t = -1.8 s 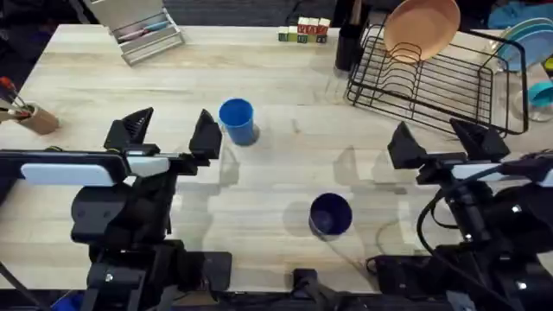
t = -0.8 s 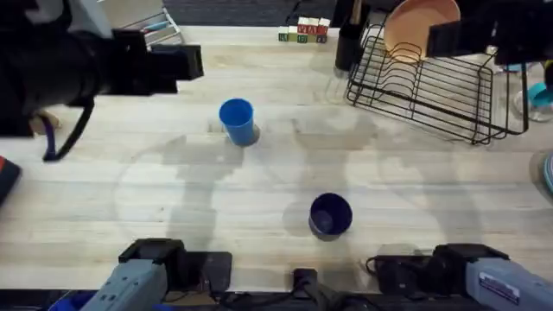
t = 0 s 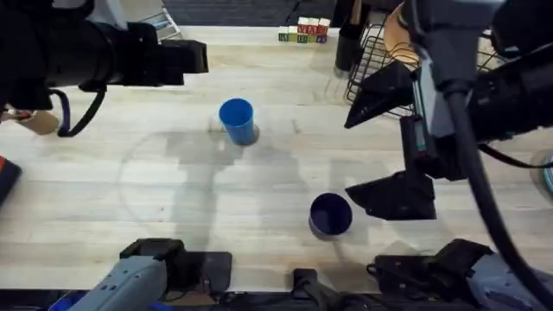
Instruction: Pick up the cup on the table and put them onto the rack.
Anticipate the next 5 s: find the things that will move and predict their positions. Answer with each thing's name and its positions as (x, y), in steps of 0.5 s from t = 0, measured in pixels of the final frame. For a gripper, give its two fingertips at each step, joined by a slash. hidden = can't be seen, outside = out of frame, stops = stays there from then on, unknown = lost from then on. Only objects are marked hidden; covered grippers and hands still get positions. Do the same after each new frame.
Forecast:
dark purple cup: (330, 217) (330, 217) (330, 217) (330, 217) (330, 217) (330, 207) (329, 195) (337, 165) (372, 75) (378, 44) (387, 44)
robot's right gripper: (344, 185)/(344, 124) (351, 185)/(353, 126) (343, 187)/(343, 137) (330, 211)/(324, 165) (319, 209)/(314, 168) (315, 199)/(313, 184) (325, 200)/(325, 200) (328, 142)/(328, 142) (373, 56)/(373, 56) (383, 24)/(383, 23) (389, 33)/(389, 33)

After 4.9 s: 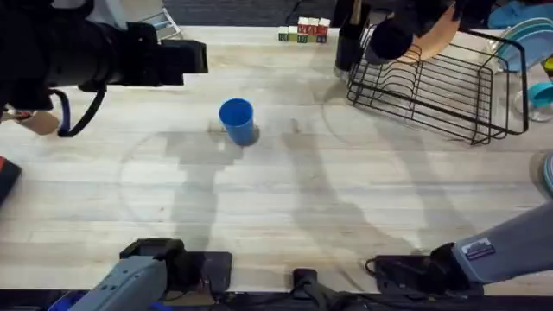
dark purple cup: (388, 41) (382, 52) (376, 63) (370, 73) stops
robot's left gripper: (133, 59)/(189, 59) (133, 59)/(189, 59) (133, 59)/(189, 59) (133, 59)/(189, 59) (133, 59)/(189, 59) (133, 59)/(189, 59) (133, 59)/(189, 59) (133, 59)/(189, 59) (133, 59)/(189, 59) (134, 61)/(190, 61) (122, 68)/(180, 69)
robot's right gripper: (394, 27)/(394, 27) (378, 56)/(378, 56) (378, 61)/(378, 61) (374, 64)/(380, 60) (373, 66)/(381, 59) (374, 63)/(382, 57) (374, 53)/(390, 39) (329, 69)/(356, 30) (279, 84)/(306, 45) (250, 68)/(289, 42) (244, 79)/(284, 63)

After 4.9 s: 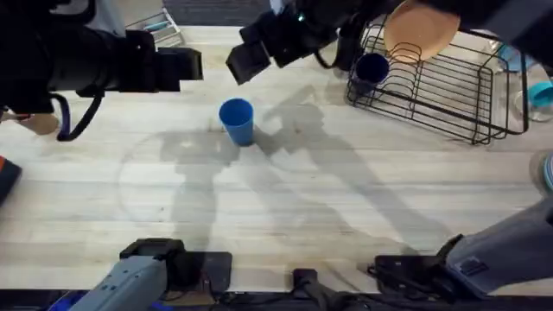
blue cup: (238, 121) (238, 121) (238, 121) (239, 121) (243, 117) (288, 67) (340, 42) (372, 40) (387, 41) (380, 47) (373, 53)
robot's left gripper: (125, 67)/(183, 67) (111, 68)/(170, 75) (131, 79)/(179, 100) stops
robot's right gripper: (245, 71)/(286, 53) (243, 91)/(281, 78) (242, 98)/(278, 87) (247, 104)/(272, 96) (254, 103)/(254, 102) (305, 50)/(305, 50) (361, 26)/(361, 26) (409, 22)/(410, 22) (404, 25)/(404, 25) (398, 25)/(399, 25) (389, 35)/(389, 35)

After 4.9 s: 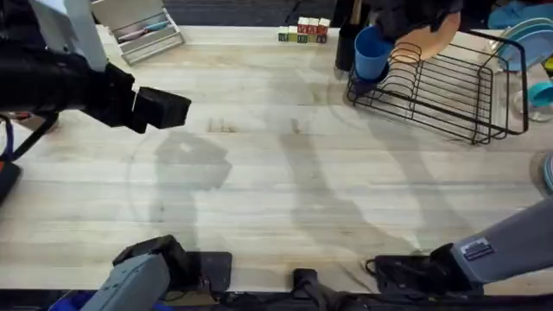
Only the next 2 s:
blue cup: (373, 52) (372, 59) (370, 66) stops
robot's right gripper: (389, 34)/(390, 34) (385, 44)/(385, 44) (384, 48)/(385, 47) (383, 47)/(387, 46) (397, 14)/outside

